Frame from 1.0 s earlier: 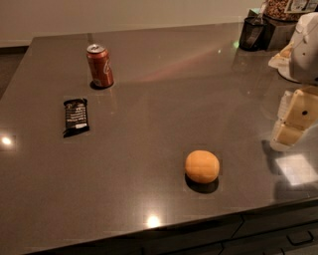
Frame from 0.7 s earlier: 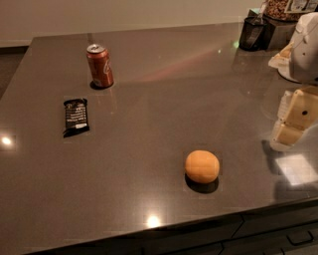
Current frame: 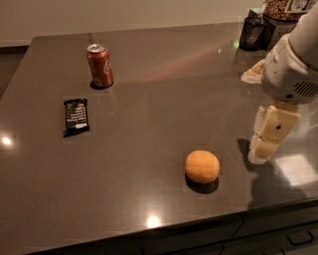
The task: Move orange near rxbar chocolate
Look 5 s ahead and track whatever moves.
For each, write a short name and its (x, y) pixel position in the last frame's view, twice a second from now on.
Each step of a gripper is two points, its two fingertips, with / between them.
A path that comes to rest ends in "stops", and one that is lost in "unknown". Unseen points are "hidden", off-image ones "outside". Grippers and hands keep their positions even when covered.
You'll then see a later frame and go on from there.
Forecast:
orange: (202, 167) (202, 167) (202, 167) (202, 167) (202, 166) (189, 154) (162, 134) (138, 120) (123, 116) (109, 113) (104, 113)
robot gripper: (242, 79)/(255, 161) (223, 96)/(242, 177) (204, 112)/(228, 194) (191, 130)/(215, 200) (189, 150)/(201, 186) (177, 139)/(187, 173) (153, 120)/(160, 152) (132, 107)/(135, 136) (118, 103)/(119, 130) (105, 100)/(105, 128) (100, 99)/(100, 127)

